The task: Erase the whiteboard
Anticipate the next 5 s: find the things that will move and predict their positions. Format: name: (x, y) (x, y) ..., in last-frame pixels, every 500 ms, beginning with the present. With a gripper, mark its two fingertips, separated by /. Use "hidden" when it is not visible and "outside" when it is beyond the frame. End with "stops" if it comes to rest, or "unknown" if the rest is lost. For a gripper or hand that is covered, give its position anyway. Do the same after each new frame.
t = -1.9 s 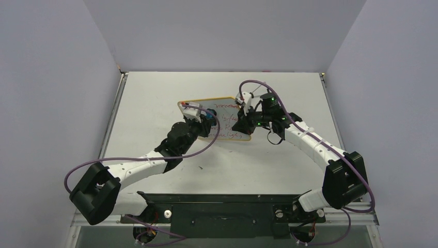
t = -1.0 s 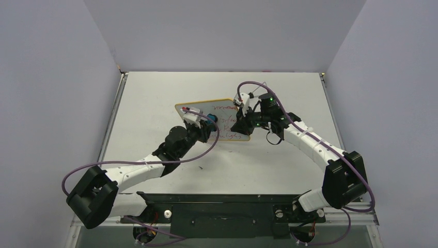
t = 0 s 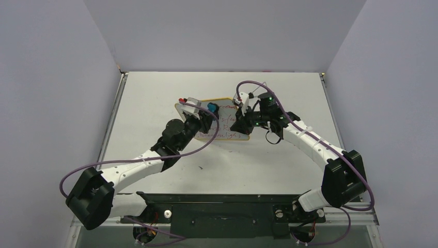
blue eraser: (212, 110) (210, 107) (214, 107) (219, 109) (219, 110) (224, 112) (224, 112) (221, 111) (217, 109) (215, 107) (222, 109)
robot's left gripper: (211, 111)/(215, 112) (210, 107)/(214, 109) (215, 108)/(219, 110) (213, 108)/(217, 109) (221, 113)/(225, 114) (219, 111)/(223, 112) (222, 113)/(226, 115) (217, 111)/(221, 112) (217, 110)/(220, 112) (213, 107)/(217, 109) (219, 108)/(223, 111)

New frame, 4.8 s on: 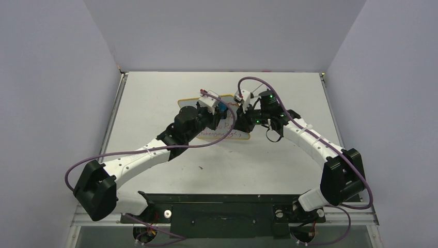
blue eraser: (222, 110) (222, 108) (222, 107) (219, 104) (228, 108) (231, 112) (231, 114) (232, 113) (233, 111) (223, 108) (212, 106)
robot's left gripper: (220, 109)/(223, 111) (221, 109)/(225, 111) (224, 108)/(228, 110) (217, 103)/(221, 105) (229, 108)/(232, 110) (223, 106)/(227, 108) (226, 108)/(230, 110) (226, 107)/(230, 110) (224, 104)/(228, 106) (228, 111)/(231, 114) (217, 105)/(221, 107)

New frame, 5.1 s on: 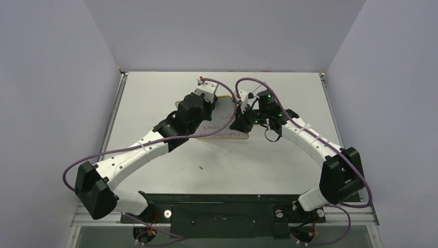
blue eraser: (209, 105) (210, 106) (211, 106) (216, 109) (226, 115) (226, 120) (225, 124) (223, 127) (221, 129) (220, 126) (220, 121)
robot's left gripper: (208, 101)/(212, 103) (215, 113)/(219, 115) (217, 121)/(221, 123) (209, 106)/(213, 108) (223, 114)/(227, 116) (219, 113)/(223, 114) (225, 120)/(229, 122) (215, 116)/(219, 117) (218, 127)/(221, 129) (221, 125)/(224, 127) (215, 119)/(219, 121)

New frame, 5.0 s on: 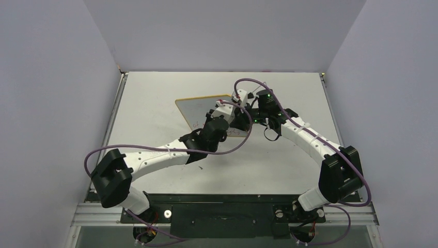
yellow-framed whiteboard: (212, 116) (211, 119) (213, 122) (215, 121) (215, 122) (216, 124) (216, 126) (214, 124) (216, 122) (218, 121) (221, 125)
blue eraser: (220, 121) (199, 125) (186, 139) (177, 155) stops
robot's left gripper: (213, 118)/(217, 120) (201, 120)/(205, 121) (184, 141)/(187, 141) (170, 157)/(178, 154) (179, 131)/(188, 131) (193, 106)/(198, 117) (198, 116)/(199, 120) (201, 118)/(201, 120) (203, 117)/(203, 118) (203, 116)/(203, 118) (200, 109)/(202, 115)
robot's right gripper: (230, 126)/(230, 125) (229, 129)/(230, 128) (234, 129)/(234, 128) (235, 129)/(235, 128) (235, 129)/(235, 128) (235, 130)/(235, 129) (235, 131)/(235, 129) (236, 135)/(238, 123) (233, 127)/(235, 114) (230, 115)/(231, 110) (231, 116)/(231, 115)

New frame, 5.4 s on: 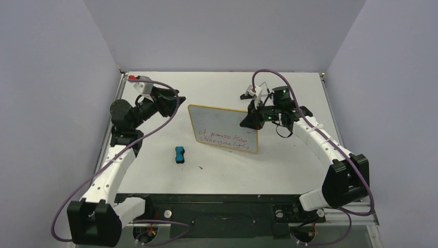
yellow-framed whiteboard: (224, 129) (226, 125) (226, 124) (227, 123) (227, 123) (227, 123) (227, 123) (226, 123) (224, 122) stops
blue eraser: (180, 155) (180, 155) (180, 155) (179, 154) (178, 153) (178, 153) (182, 153) (223, 138) (242, 132) (241, 132) (235, 128)
robot's left gripper: (178, 91)/(185, 96) (172, 145)/(182, 142) (172, 157)/(182, 156) (170, 150)/(182, 149) (169, 151)/(180, 149) (172, 153)/(178, 152) (178, 152)/(182, 152) (221, 139)/(224, 140) (242, 132)/(246, 132) (241, 132)/(244, 132) (238, 130)/(242, 130)
robot's right gripper: (241, 124)/(241, 123) (241, 120)/(242, 119) (242, 120)/(243, 119) (242, 120)/(243, 119) (242, 120)/(243, 119) (242, 120)/(243, 119) (242, 120)/(243, 119) (240, 120)/(241, 120) (238, 118)/(239, 118) stops

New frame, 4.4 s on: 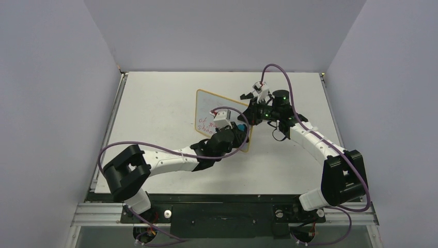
blue eraser: (242, 132) (236, 128) (239, 130) (245, 134) (242, 132) (242, 132) (244, 132) (243, 132) (242, 132) (236, 133) (228, 134)
robot's left gripper: (241, 133)/(244, 132) (239, 130)/(243, 130) (235, 126)/(238, 126) (247, 135)/(250, 136) (240, 130)/(243, 131) (241, 131)/(244, 133) (239, 128)/(243, 131) (239, 124)/(242, 126) (244, 127)/(247, 130) (252, 137)/(254, 140) (240, 148)/(242, 151)

